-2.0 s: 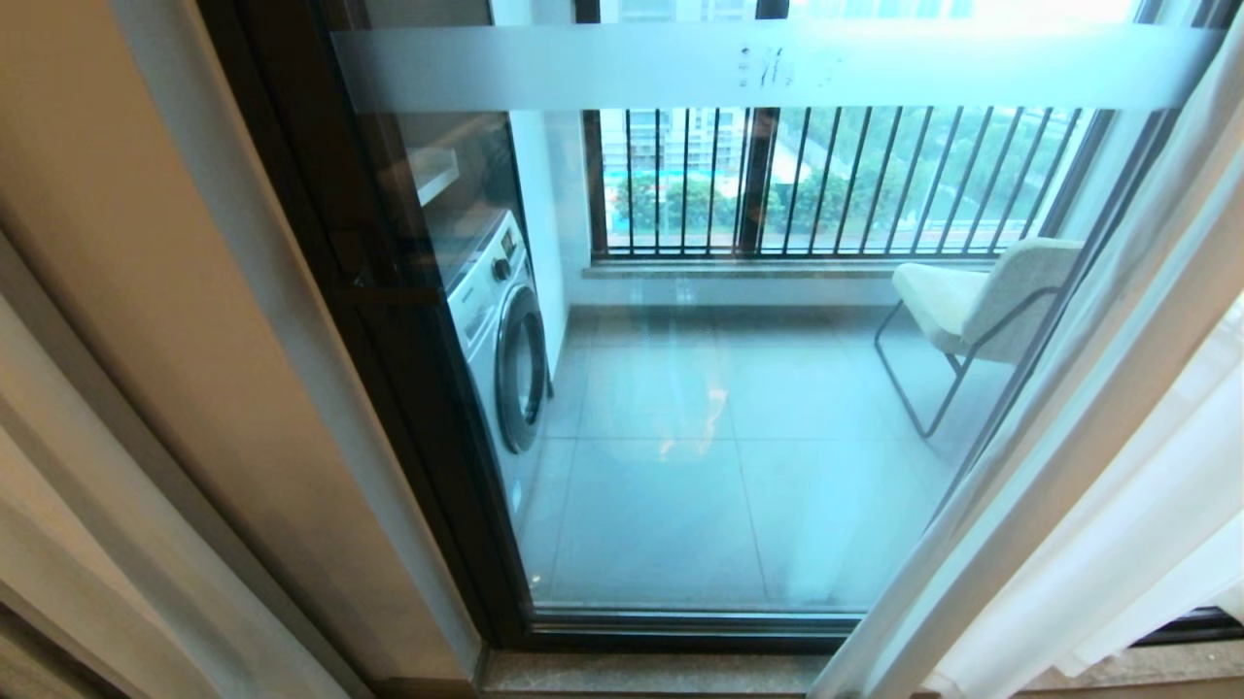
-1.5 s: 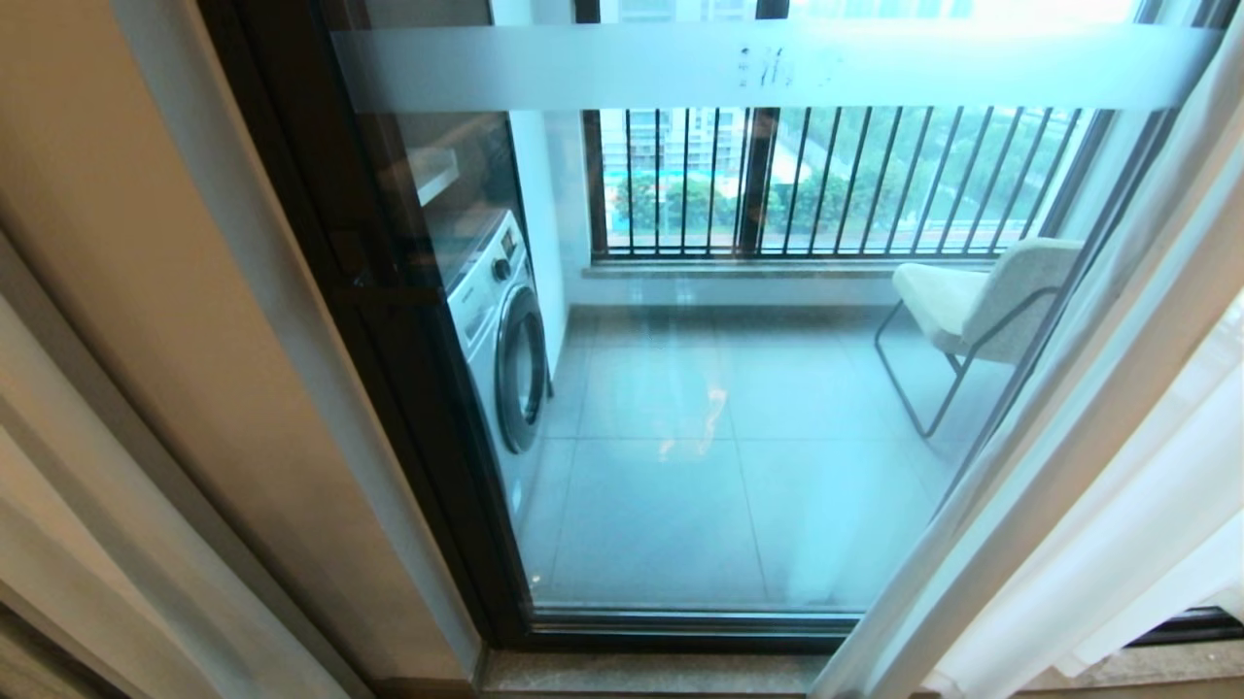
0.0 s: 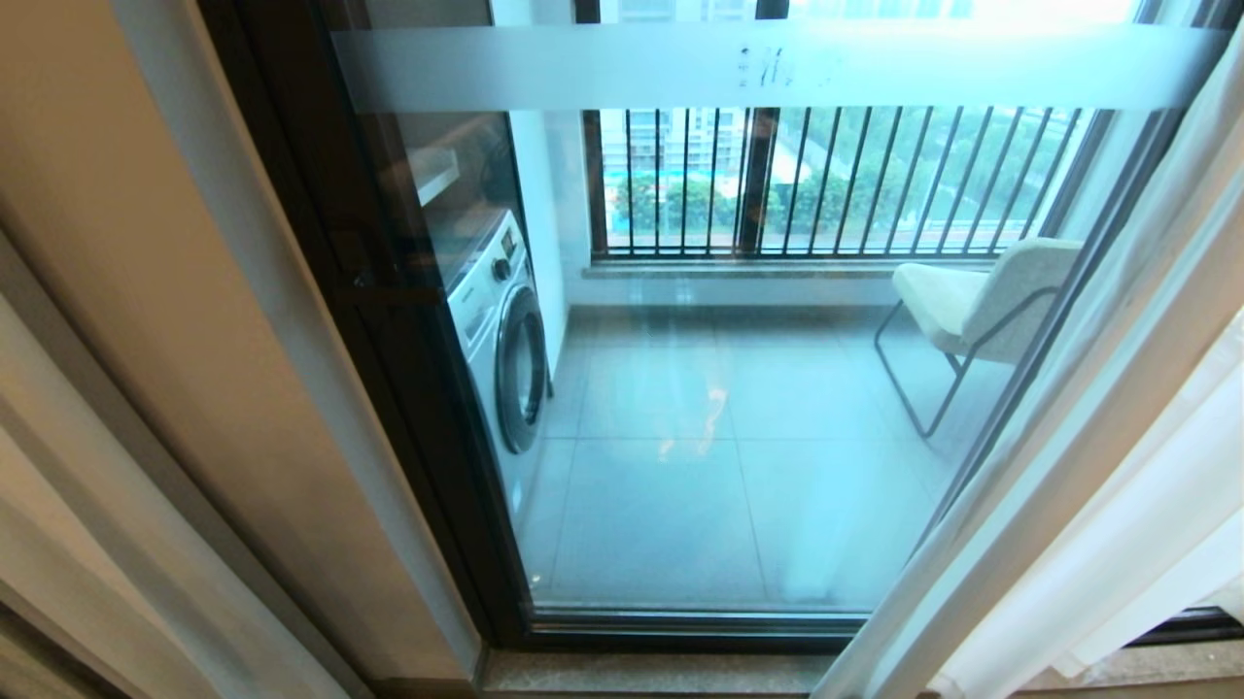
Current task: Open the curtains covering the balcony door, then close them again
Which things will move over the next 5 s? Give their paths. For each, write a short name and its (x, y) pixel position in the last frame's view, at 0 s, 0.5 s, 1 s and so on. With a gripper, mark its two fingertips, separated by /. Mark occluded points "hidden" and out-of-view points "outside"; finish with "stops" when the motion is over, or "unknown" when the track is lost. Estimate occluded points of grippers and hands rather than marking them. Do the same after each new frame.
robot's left gripper: outside outside outside outside outside (9, 475)/(13, 474) outside outside outside outside outside

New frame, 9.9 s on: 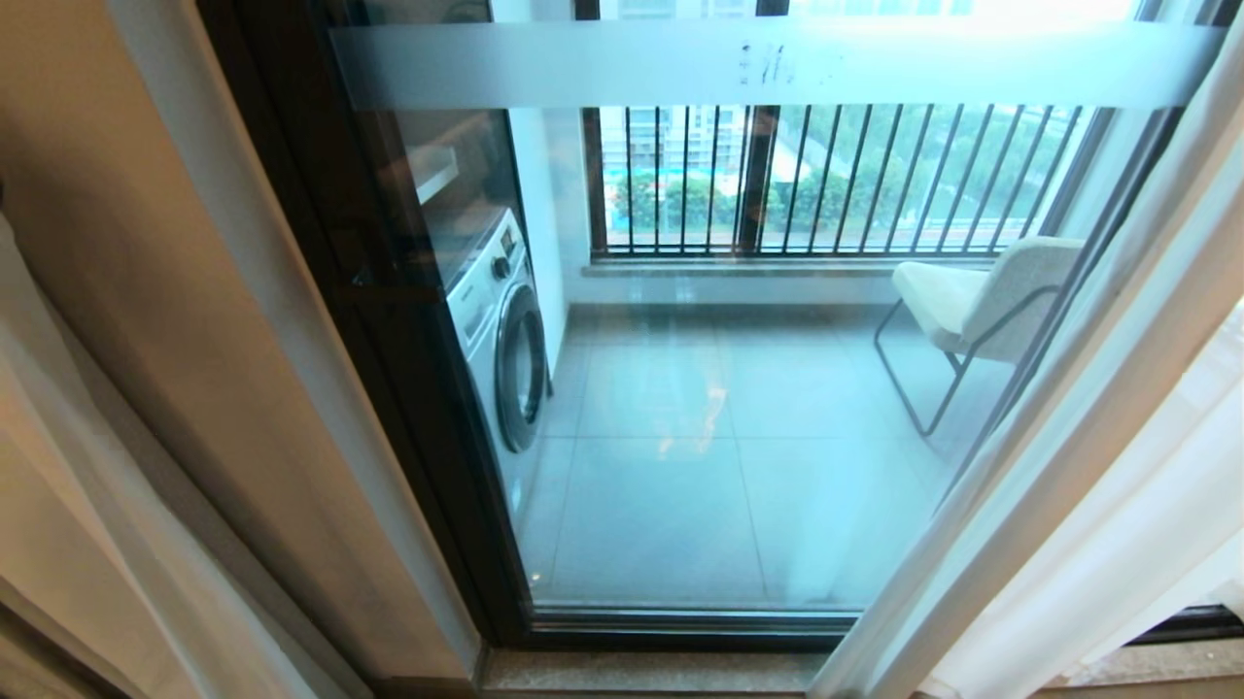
sheer white curtain: (105, 534) (109, 523) (115, 511) (125, 493) (134, 477) (133, 474) (130, 471) (128, 466) (128, 461) (132, 457) (136, 452)
robot's left gripper: outside outside outside (10, 68)/(14, 67) (18, 47)/(21, 45) (27, 46)/(31, 45) (37, 50)/(40, 49) (48, 59)/(51, 58) (55, 55)/(59, 53) (59, 42)/(63, 41) (55, 32)/(59, 31)

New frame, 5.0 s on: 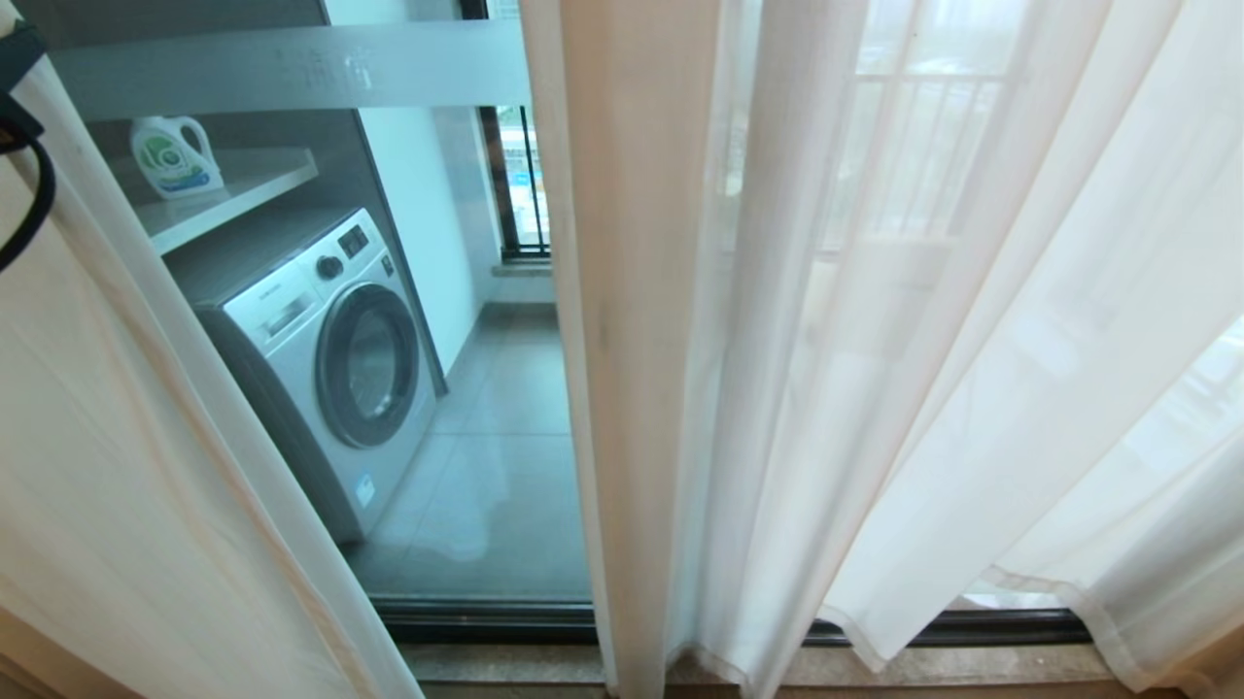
sheer white curtain: (136, 452) (134, 447) (142, 437) (157, 417) (172, 402) (191, 389) (214, 376) (242, 363) (266, 354) (308, 343) (379, 336)
robot's left gripper: (55, 32)/(59, 31) (59, 37)/(62, 36) (79, 36)/(82, 35) (120, 5)/(123, 4) outside outside outside outside outside outside outside

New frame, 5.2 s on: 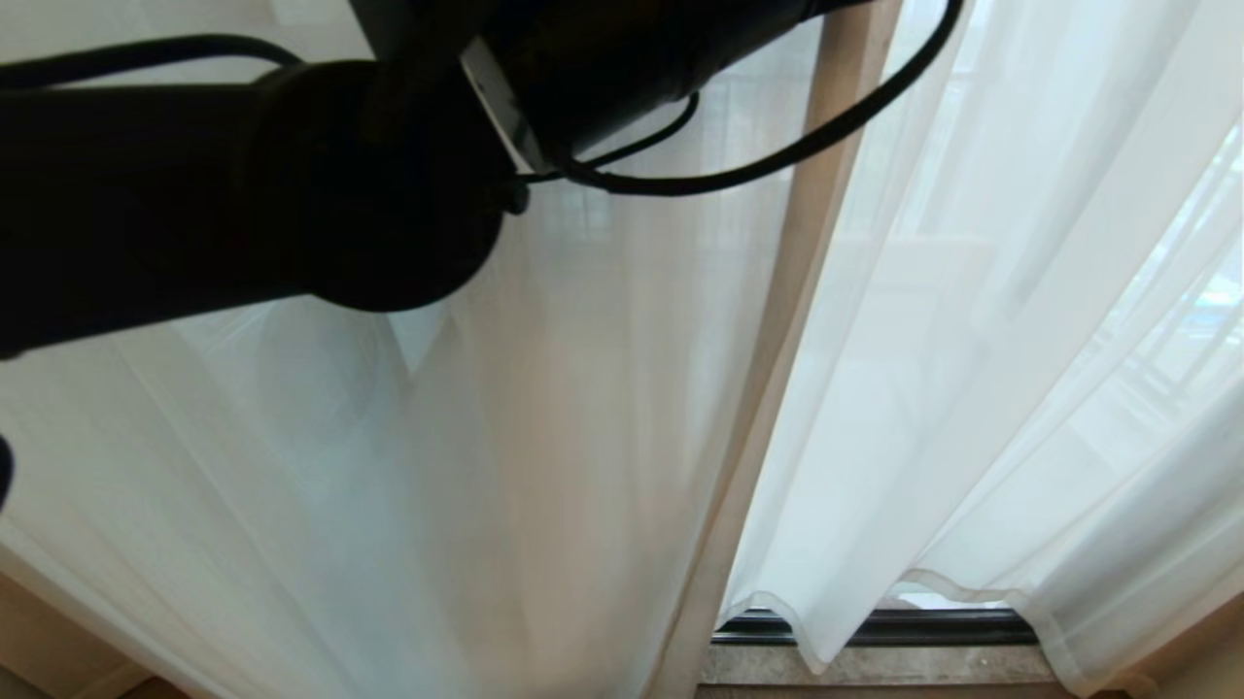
sheer white curtain: (408, 334) (490, 330) (542, 333) (532, 334) (508, 335) (457, 338) (414, 338) (384, 338) (369, 340) (346, 345) (312, 347)
robot's left gripper: outside (1135, 49)/(1143, 49) (1159, 149)/(1166, 149) (1133, 111)/(1140, 111) (1074, 57)/(1081, 57) outside (906, 14)/(911, 13) outside (751, 2)/outside (628, 57)/(794, 26) (468, 80)/(625, 46)

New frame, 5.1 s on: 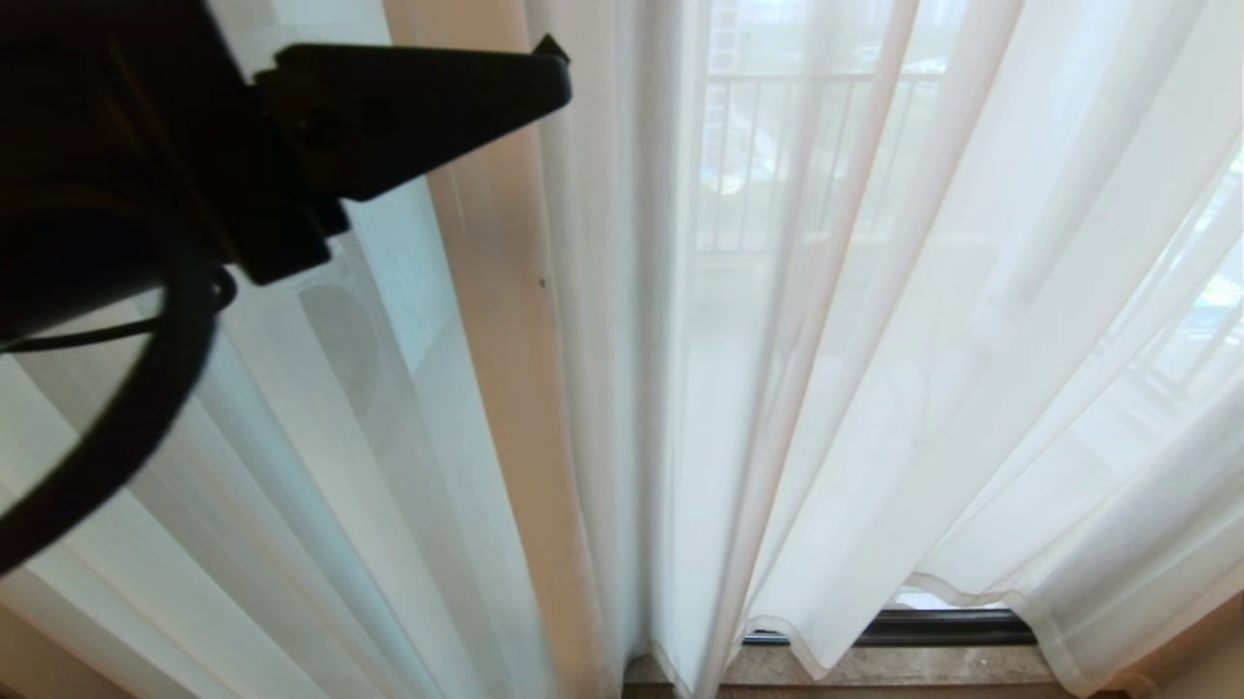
sheer white curtain: (307, 348) (283, 350) stops
robot's left gripper: (442, 86)/(593, 54) (293, 85)/(360, 57) (244, 93)/(246, 92) (226, 213)/(228, 213) (66, 467)/(68, 468) (45, 659)/(49, 659) (63, 695)/(67, 695) outside stops

